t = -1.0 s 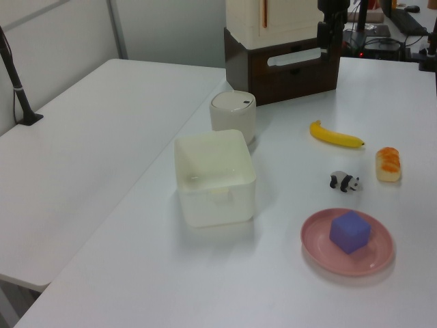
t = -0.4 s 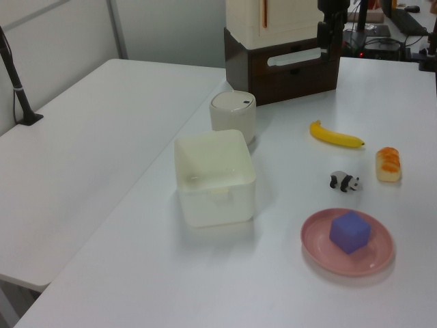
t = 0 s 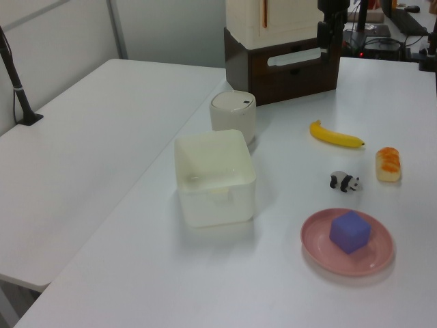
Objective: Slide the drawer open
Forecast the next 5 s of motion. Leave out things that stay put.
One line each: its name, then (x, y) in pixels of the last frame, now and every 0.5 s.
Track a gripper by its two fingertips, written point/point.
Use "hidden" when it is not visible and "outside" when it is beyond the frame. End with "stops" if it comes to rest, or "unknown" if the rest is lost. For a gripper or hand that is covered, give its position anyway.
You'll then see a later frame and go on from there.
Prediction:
gripper: (337, 43)/(325, 58) (335, 45)/(325, 60) (330, 56)/(322, 71) (319, 68)/(321, 84) (291, 73)/(301, 89) (283, 62)/(295, 80) (286, 59)/(295, 75) (291, 61)/(298, 74) (296, 52)/(302, 66) (296, 55)/(301, 66) (297, 57)/(301, 64)

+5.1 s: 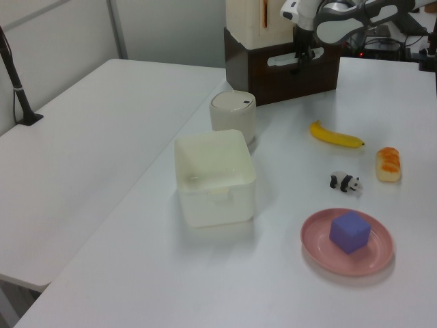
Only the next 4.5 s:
dark wooden drawer with white handle: (293, 53) (293, 53) (294, 54) (297, 58) (300, 62) (303, 64) stops
gripper: (297, 57)/(300, 63) (298, 59)/(299, 61) (299, 60)/(300, 62) (304, 65)/(305, 67) (308, 69)/(310, 72) (311, 72)/(313, 75) (303, 73)/(310, 83) (304, 64)/(307, 80) (306, 57)/(297, 72) (320, 43)/(307, 56)

